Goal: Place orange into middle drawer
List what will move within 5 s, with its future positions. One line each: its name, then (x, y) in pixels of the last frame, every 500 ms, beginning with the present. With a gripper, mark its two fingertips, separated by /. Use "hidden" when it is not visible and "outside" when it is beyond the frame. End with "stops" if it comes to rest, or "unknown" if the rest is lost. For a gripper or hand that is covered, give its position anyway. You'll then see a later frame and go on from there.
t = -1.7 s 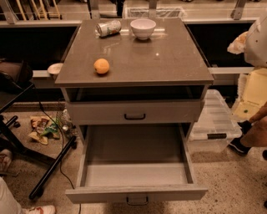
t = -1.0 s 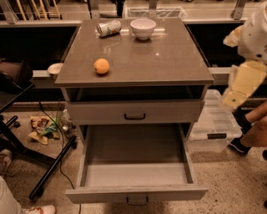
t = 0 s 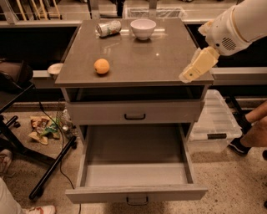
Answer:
robot gripper: (181, 79)/(199, 30) (171, 75)/(190, 29) (161, 72)/(182, 29) (135, 69)/(157, 33) (117, 70)/(140, 37) (107, 71)/(131, 39) (105, 75)/(130, 45) (103, 79)/(128, 51) (101, 81)/(126, 54) (98, 79)/(123, 53) (96, 78)/(121, 52)

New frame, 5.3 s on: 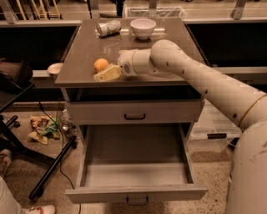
orange: (101, 66) (101, 66) (103, 64) (105, 64) (117, 68) (115, 76) (116, 94) (118, 112) (117, 114) (119, 124) (121, 134)
robot gripper: (94, 78)/(119, 52) (96, 73)/(110, 57) (98, 68)/(107, 59) (100, 69)/(109, 59) (111, 74)/(121, 62) (110, 82)/(120, 70) (111, 101)/(120, 87) (112, 120)/(121, 105) (112, 121)/(121, 106) (115, 131)/(122, 116) (118, 141)/(123, 127)

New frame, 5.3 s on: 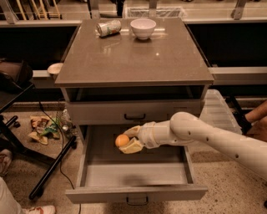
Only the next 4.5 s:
orange: (123, 141) (122, 145) (124, 149) (126, 152) (129, 154) (131, 157) (132, 158) (133, 158) (134, 156) (133, 154)
robot gripper: (120, 148)/(124, 134) (119, 152)/(124, 138) (121, 155)/(125, 141) (123, 158)/(128, 145) (125, 160)/(131, 148) (127, 162)/(133, 150) (129, 163)/(135, 151) (130, 163)/(136, 152) (131, 161)/(137, 150) (132, 169)/(146, 145)

